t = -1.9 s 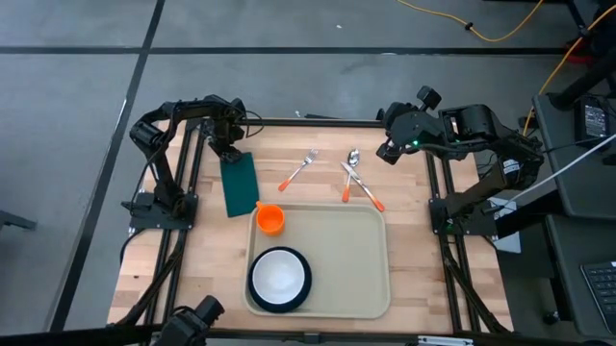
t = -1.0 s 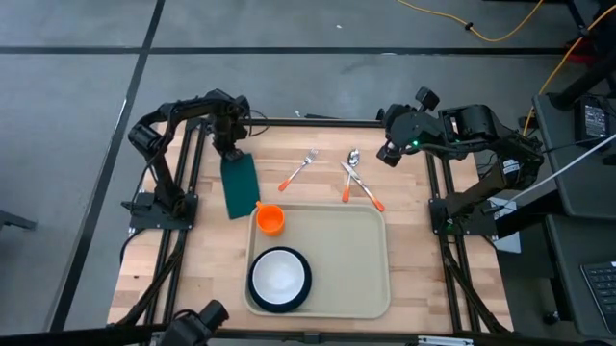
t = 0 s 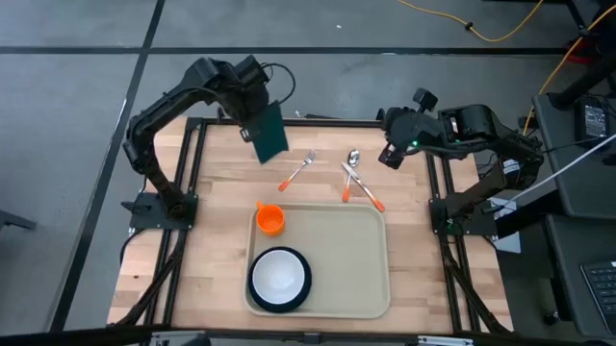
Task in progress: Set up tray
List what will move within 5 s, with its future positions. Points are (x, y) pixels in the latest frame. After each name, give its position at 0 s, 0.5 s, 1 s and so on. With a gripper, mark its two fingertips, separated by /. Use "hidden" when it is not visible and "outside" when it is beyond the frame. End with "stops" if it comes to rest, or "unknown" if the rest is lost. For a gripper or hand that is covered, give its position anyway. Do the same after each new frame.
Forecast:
dark green folded napkin: (267, 133) (287, 160) (295, 185) (296, 194) (298, 205) (305, 228) (316, 234) stops
robot's left gripper: (255, 121)/(255, 121) (271, 143)/(271, 143) (276, 165)/(276, 165) (276, 173)/(276, 173) (283, 190)/(283, 190) (292, 210)/(292, 210) (302, 209)/(302, 209) (311, 204)/(311, 204) (309, 207)/(309, 207) (306, 210)/(306, 210) (304, 213)/(304, 213)
robot's right gripper: (383, 125)/(387, 118) (355, 129)/(358, 121) (312, 150)/(316, 129) (306, 155)/(309, 133) (322, 148)/(322, 124) (332, 173)/(321, 150) (333, 188)/(316, 168) (323, 194)/(307, 174) (322, 196)/(306, 177) (317, 201)/(303, 183) (316, 191)/(304, 173)

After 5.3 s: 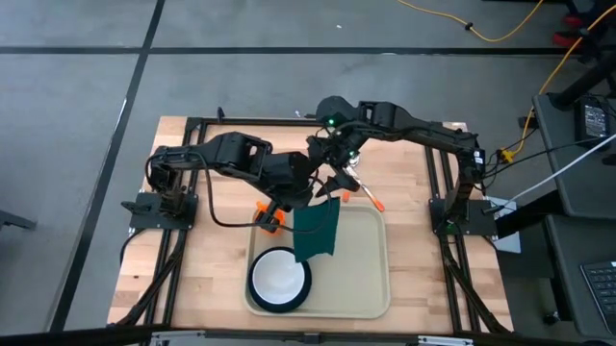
robot's right gripper: (316, 198)/(303, 180) (313, 206)/(298, 190) (308, 206)/(296, 190) (310, 211)/(297, 197) (306, 207)/(294, 191) (305, 192)/(297, 177) (309, 191)/(297, 175) (313, 201)/(300, 186) (308, 198)/(296, 181) (310, 203)/(298, 188) (319, 207)/(305, 194)

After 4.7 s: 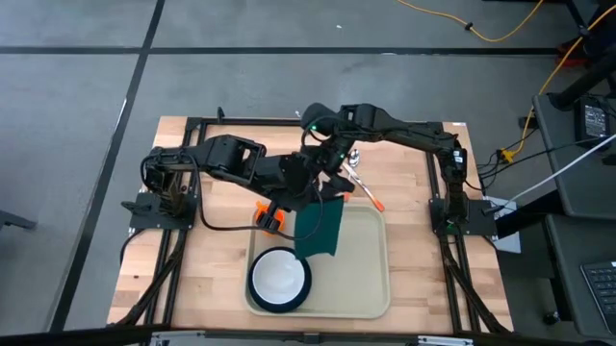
dark green folded napkin: (319, 226) (319, 227) (317, 227) (315, 225) (316, 222) (318, 217) (317, 212) (323, 208) (341, 210) (355, 231) (360, 265)
robot's left gripper: (306, 204)/(306, 204) (306, 204)/(306, 204) (306, 203)/(306, 203) (305, 202)/(305, 202) (311, 198)/(311, 198) (311, 192)/(311, 192) (313, 190)/(313, 190) (310, 187)/(308, 190) (293, 149)/(292, 159) (271, 100)/(274, 109) (265, 93)/(268, 101)
robot's right gripper: (316, 206)/(303, 192) (320, 206)/(305, 193) (324, 208)/(308, 198) (324, 207)/(308, 196) (320, 204)/(306, 191) (324, 209)/(310, 197) (316, 202)/(310, 193) (316, 191)/(316, 191) (340, 211)/(340, 211) (342, 219)/(342, 218) (360, 261)/(360, 260)

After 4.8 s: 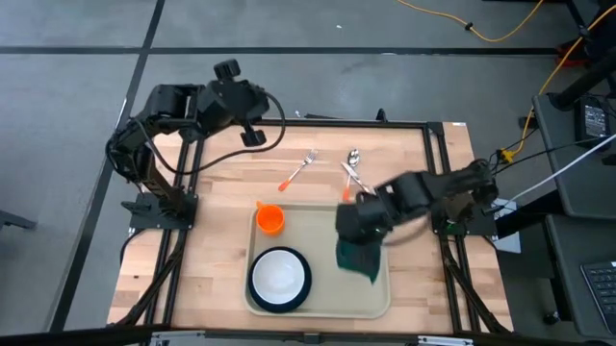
dark green folded napkin: (358, 254) (362, 283) (363, 295) (361, 296) (361, 292) (361, 284) (358, 277) (354, 271) (352, 266) (352, 262) (351, 255)
robot's left gripper: (263, 90)/(266, 98) (268, 99)/(271, 106) (274, 113)/(276, 118) (274, 113)/(275, 118) (273, 112)/(274, 116) (274, 113)/(275, 117) (275, 115)/(275, 119) (275, 115)/(276, 119) (278, 123)/(278, 127) stops
robot's right gripper: (351, 244)/(351, 244) (366, 278)/(366, 277) (359, 286)/(359, 285) (353, 299)/(353, 298) (355, 303)/(355, 302) (349, 283)/(349, 282) (348, 261)/(348, 261) (347, 252)/(347, 251) (348, 249)/(348, 247) (351, 242)/(351, 239) (349, 234)/(349, 229)

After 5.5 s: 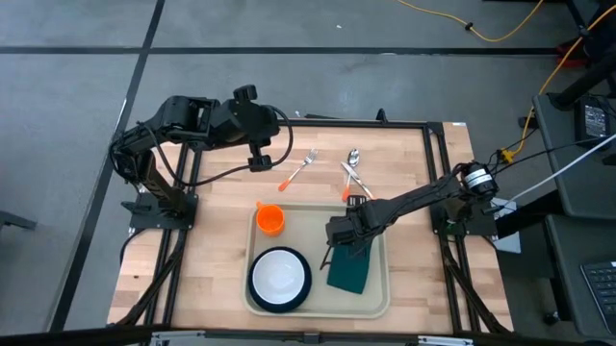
dark green folded napkin: (351, 255) (351, 255) (351, 255) (351, 255) (351, 255) (352, 256) (355, 261) (359, 264) stops
robot's left gripper: (279, 125)/(280, 129) (280, 128)/(280, 132) (280, 127)/(280, 131) (280, 125)/(280, 129) (280, 126)/(281, 130) (284, 126)/(285, 130) (284, 126)/(285, 130) (284, 127)/(285, 131) (284, 127)/(285, 131) (289, 132)/(289, 136) (289, 132)/(289, 135)
robot's right gripper: (350, 233)/(350, 220) (330, 228)/(329, 214) (336, 257)/(336, 243) (336, 274)/(336, 273) (345, 285)/(345, 285) (358, 290)/(358, 289) (367, 295)/(367, 295) (374, 298)/(374, 298) (371, 298)/(371, 298) (359, 272)/(359, 272) (345, 248)/(345, 248)

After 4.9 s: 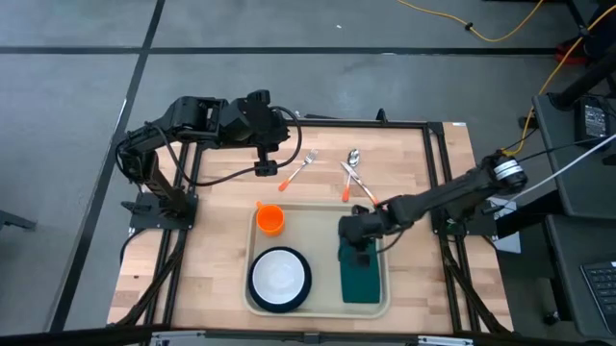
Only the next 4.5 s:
robot's left gripper: (289, 132)/(289, 136) (289, 131)/(289, 135) (288, 131)/(289, 135) (288, 131)/(288, 135) (287, 129)/(287, 133) (270, 97)/(272, 102) (211, 82)/(214, 92) (200, 93)/(203, 102) (194, 95)/(198, 104) (192, 94)/(196, 103)
robot's right gripper: (344, 246)/(344, 245) (347, 250)/(347, 250) (347, 249)/(347, 249) (337, 245)/(337, 244) (350, 201)/(353, 198) (368, 190)/(372, 186) (369, 176)/(372, 172) (359, 192)/(365, 186) (356, 184)/(367, 175) (362, 190)/(372, 183)

